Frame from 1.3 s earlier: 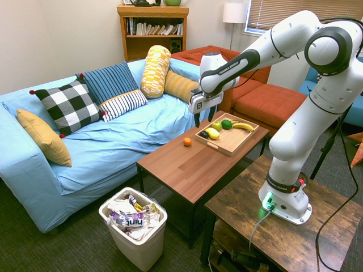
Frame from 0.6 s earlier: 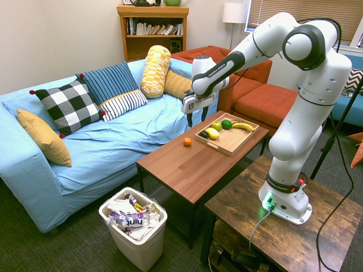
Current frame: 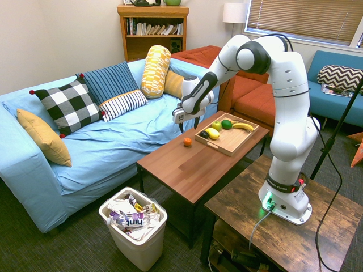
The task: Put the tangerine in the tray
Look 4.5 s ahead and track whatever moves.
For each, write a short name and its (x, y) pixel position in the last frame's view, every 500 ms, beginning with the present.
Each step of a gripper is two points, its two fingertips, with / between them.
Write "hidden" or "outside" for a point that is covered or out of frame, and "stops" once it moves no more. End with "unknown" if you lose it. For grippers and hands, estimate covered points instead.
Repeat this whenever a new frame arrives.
orange tangerine: (187, 142) (187, 142) (187, 142) (187, 142) (188, 138) (202, 129) (221, 129) (228, 135) (228, 138) (227, 138)
robot gripper: (183, 133)/(195, 129) (183, 138)/(195, 134) (183, 143)/(195, 139) (183, 145)/(193, 141) (185, 141)/(193, 138) (199, 132)/(205, 129) (218, 131)/(224, 129) (225, 138)/(232, 136) (224, 141)/(232, 138) (222, 137)/(233, 134)

